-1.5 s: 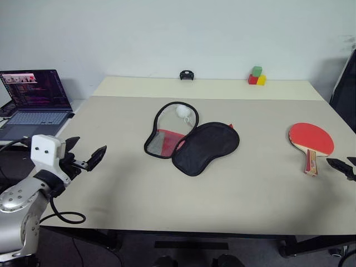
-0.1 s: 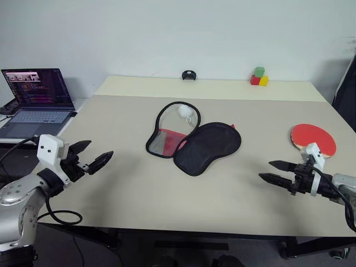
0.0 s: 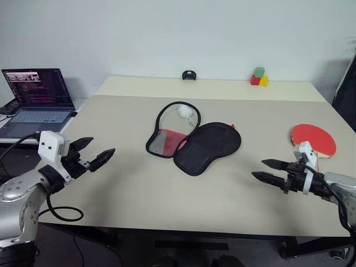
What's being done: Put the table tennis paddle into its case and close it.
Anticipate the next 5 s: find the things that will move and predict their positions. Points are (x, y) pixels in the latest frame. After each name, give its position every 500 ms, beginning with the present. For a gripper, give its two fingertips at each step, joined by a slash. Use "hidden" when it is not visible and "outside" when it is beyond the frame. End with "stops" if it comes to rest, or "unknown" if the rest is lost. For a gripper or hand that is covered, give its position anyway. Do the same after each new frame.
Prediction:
red and black paddle case: (192, 140) (191, 139) (189, 139) (190, 140) (191, 141) (194, 143) (209, 147) (215, 144) stops
white plush zipper charm: (185, 112) (183, 112) (182, 111) (181, 111) (181, 111) (182, 112) (187, 118) stops
left gripper: (93, 137)/(115, 149) (115, 133)/(133, 147) (137, 128)/(150, 145) (144, 132)/(155, 150) (149, 139)/(156, 159) (155, 145)/(159, 167) (162, 148)/(165, 172) (171, 149)/(173, 174) (174, 149)/(177, 174) (178, 148)/(180, 173) (181, 145)/(184, 170)
right gripper: (251, 173)/(261, 161) (228, 167)/(236, 161) (205, 162)/(210, 160) (197, 162)/(201, 163) (201, 163)/(204, 164) (207, 165)/(210, 166) (232, 167)/(234, 169) (245, 158)/(248, 159) (249, 155)/(251, 156) (250, 154)/(253, 154) (254, 150)/(262, 146)

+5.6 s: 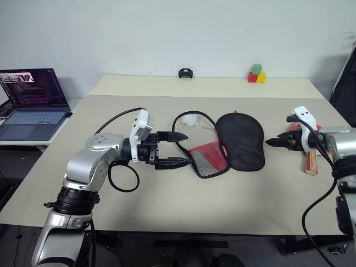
red table tennis paddle: (310, 143) (310, 143) (309, 143) (307, 142) (304, 141) (292, 135) (266, 122) (242, 130) (239, 134) stops
left gripper: (188, 137)/(192, 161) (195, 139)/(197, 164) (198, 140)/(200, 164) (197, 139)/(199, 163) (194, 140)/(196, 163) (189, 141)/(192, 164) (185, 141)/(188, 164) stops
right gripper: (265, 142)/(277, 136) (289, 145)/(311, 143) (298, 150)/(317, 151) (297, 154)/(312, 154) (300, 154)/(309, 154) (291, 150)/(301, 149) (266, 139)/(276, 138) (244, 146)/(253, 145) (241, 149)/(250, 148) (236, 149)/(249, 147) (235, 150)/(252, 148)

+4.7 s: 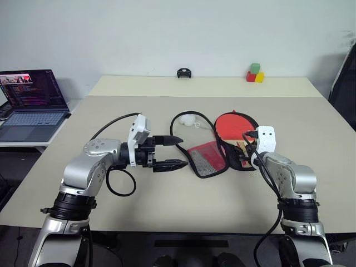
red table tennis paddle: (236, 135) (237, 134) (238, 134) (238, 134) (239, 135) (240, 135) (240, 135) (240, 135) (245, 135) stops
red and black paddle case: (217, 144) (218, 144) (218, 144) (218, 144) (219, 144) (220, 144) (220, 144) (220, 144) (226, 144) (236, 142) (246, 140)
left gripper: (184, 141)/(188, 163) (184, 140)/(188, 163) (184, 140)/(188, 162) (176, 133)/(184, 152) (164, 124)/(177, 138) (152, 118)/(169, 128) (163, 129)/(178, 133) (169, 133)/(183, 140) (192, 138)/(203, 147) (213, 128)/(226, 138) (233, 115)/(248, 125)
right gripper: (234, 148)/(251, 147) (236, 151)/(253, 149) (235, 153)/(252, 150) (235, 148)/(252, 143) (239, 145)/(253, 136) (245, 146)/(256, 133) (244, 146)/(255, 133) (245, 147)/(255, 135) (246, 145)/(257, 132) (253, 142)/(264, 130) (261, 139)/(273, 128)

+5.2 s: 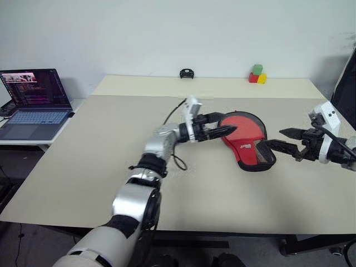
red table tennis paddle: (244, 135) (242, 135) (240, 135) (237, 135) (230, 139) (219, 150) (210, 163) (202, 176) stops
red and black paddle case: (246, 139) (245, 139) (243, 139) (240, 139) (232, 143) (220, 155) (212, 169) (203, 183) stops
white plush zipper charm: (194, 118) (193, 118) (192, 118) (190, 119) (188, 120) (186, 123) (183, 131) (181, 139) stops
left gripper: (225, 115)/(237, 127) (204, 118)/(216, 134) (183, 121)/(194, 140) (170, 128)/(181, 147) (162, 145)/(171, 165) (159, 162)/(165, 183) (160, 171)/(166, 194) (161, 181)/(166, 205) (161, 181)/(166, 205) (165, 181)/(169, 206) (165, 181)/(169, 206)
right gripper: (265, 142)/(279, 131) (260, 143)/(275, 135) (255, 144)/(271, 140) (250, 145)/(259, 144) (242, 151)/(246, 152) (230, 164)/(233, 166) (221, 179)/(224, 180) (212, 194)/(216, 195) (206, 199)/(219, 195) stops

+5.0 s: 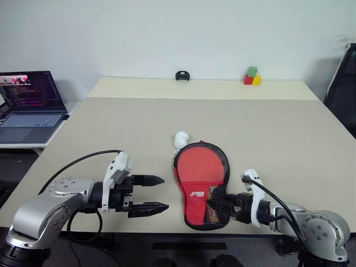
white plush zipper charm: (181, 140) (180, 140) (181, 139) (181, 139) (182, 139) (183, 139) (180, 140) (183, 138) (185, 136) (185, 133) (199, 129)
left gripper: (165, 181)/(169, 206) (165, 182)/(169, 206) (166, 181)/(171, 206) (165, 169)/(173, 190) (160, 147)/(173, 162) (154, 128)/(170, 137) (173, 127)/(188, 133) (179, 136)/(195, 144) (182, 135)/(192, 141) (183, 133)/(190, 136) (196, 130)/(202, 133)
right gripper: (206, 201)/(219, 197) (205, 203)/(217, 199) (240, 177)/(251, 172) (220, 166)/(230, 154) (202, 169)/(213, 154) (195, 178)/(208, 163) (191, 179)/(204, 164) (189, 180)/(201, 165) (190, 178)/(204, 164) (192, 176)/(207, 163) (194, 177)/(209, 165)

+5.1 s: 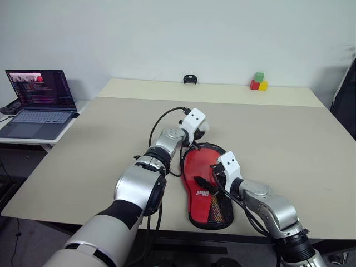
white plush zipper charm: (202, 129) (212, 122) (210, 125) (206, 129) (202, 133) stops
left gripper: (199, 130)/(204, 132) (208, 122)/(213, 125) (211, 120)/(219, 125) (211, 119)/(223, 127) (212, 118)/(226, 129) (198, 135)/(208, 153) (192, 141)/(204, 159) (190, 149)/(200, 167) (182, 159)/(191, 177) (174, 148)/(184, 163) (170, 145)/(180, 160)
right gripper: (194, 177)/(210, 166) (194, 179)/(211, 170) (193, 181)/(210, 171) (191, 183)/(209, 172) (190, 184)/(207, 174) (198, 188)/(212, 179) (209, 181)/(221, 172) (215, 176)/(227, 169) (218, 182)/(230, 174) (218, 163)/(232, 158) (211, 158)/(225, 151)

